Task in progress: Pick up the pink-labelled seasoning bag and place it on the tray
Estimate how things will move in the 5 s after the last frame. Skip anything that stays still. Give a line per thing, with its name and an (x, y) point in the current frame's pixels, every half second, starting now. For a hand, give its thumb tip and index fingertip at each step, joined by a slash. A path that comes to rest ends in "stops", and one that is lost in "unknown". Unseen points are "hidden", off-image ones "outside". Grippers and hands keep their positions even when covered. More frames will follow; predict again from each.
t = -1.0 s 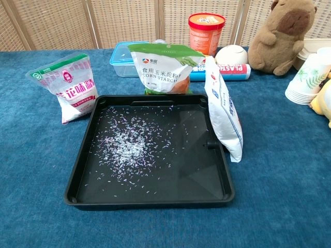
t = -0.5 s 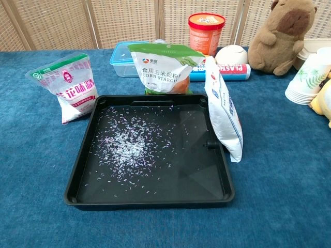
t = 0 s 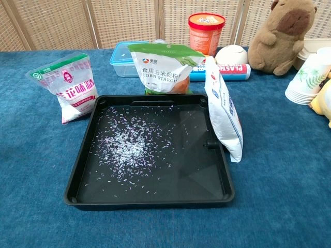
pink-labelled seasoning bag: (70, 86) (70, 86) (70, 86) (70, 86) (72, 86) (67, 83) (44, 81) (34, 72) (48, 74) (62, 94) (72, 100)
five-fingered robot hand: outside (27, 111)/(22, 64) (61, 113)/(54, 68) (80, 115)/(70, 75) (82, 108)/(73, 77) (74, 102)/(65, 75) (46, 99)/(47, 70) (27, 89)/(40, 62) (39, 81)/(61, 65) (55, 82)/(73, 75) (64, 85)/(82, 83)

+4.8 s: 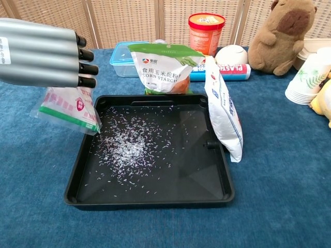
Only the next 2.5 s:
pink-labelled seasoning bag: (70, 102) (76, 98) (71, 86) (60, 75) (63, 86) (70, 110)
five-fingered robot hand: (63, 85)/(81, 83) (66, 85)/(83, 82) (61, 79)/(75, 73) (53, 82)/(59, 62) (60, 98)/(58, 72) (61, 120)/(71, 76)

